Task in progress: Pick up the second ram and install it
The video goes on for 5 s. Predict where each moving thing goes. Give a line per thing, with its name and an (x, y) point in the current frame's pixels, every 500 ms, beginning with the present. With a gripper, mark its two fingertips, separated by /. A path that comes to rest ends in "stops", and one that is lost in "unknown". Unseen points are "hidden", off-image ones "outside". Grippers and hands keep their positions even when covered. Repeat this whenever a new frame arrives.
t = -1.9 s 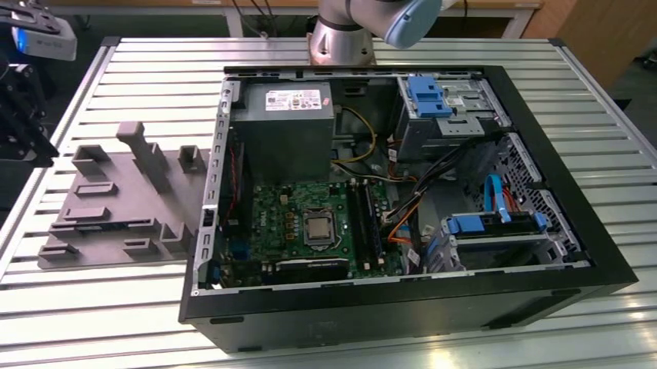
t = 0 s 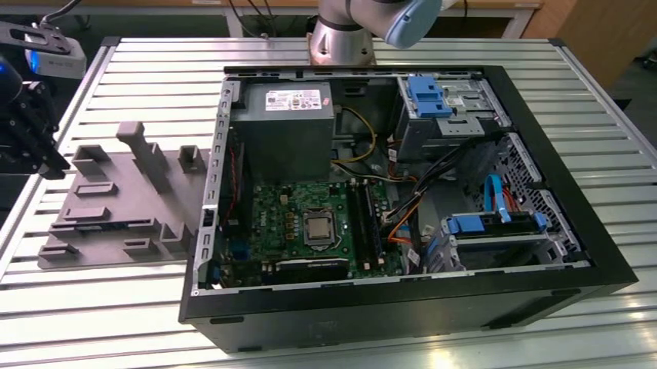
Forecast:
gripper: (63, 172)/(59, 180) (64, 169)/(58, 182) (67, 173)/(61, 186) (69, 180)/(63, 193) (72, 186)/(66, 199) (75, 191)/(70, 204) (79, 195)/(73, 208) (81, 196)/(75, 209) (82, 199)/(77, 212) (85, 202)/(80, 215) (88, 206)/(83, 219)

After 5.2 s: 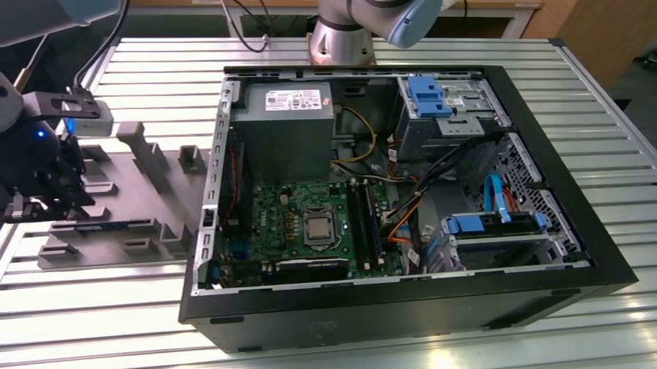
gripper: (88, 208)/(83, 220) (89, 210)/(84, 223) (90, 210)/(85, 223) (91, 214)/(86, 226) (93, 216)/(89, 229) (95, 218)/(91, 230) (95, 218)/(91, 231) (96, 219)/(92, 232) stops

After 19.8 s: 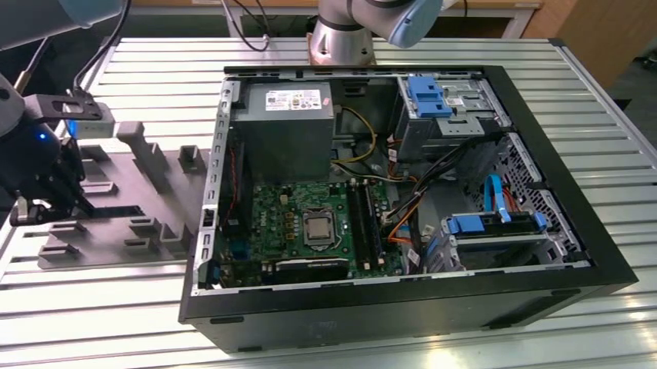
RAM stick: (91, 213) (91, 212) (90, 211) (90, 210) (89, 208) (88, 207) (87, 207) (86, 205) stops
gripper: (87, 215)/(86, 217) (86, 214)/(85, 217) (85, 213)/(84, 215) (84, 212)/(83, 215) (83, 211)/(82, 213) (82, 210)/(81, 212) (80, 209)/(79, 211) (79, 207)/(78, 210) (78, 206)/(77, 209) stops

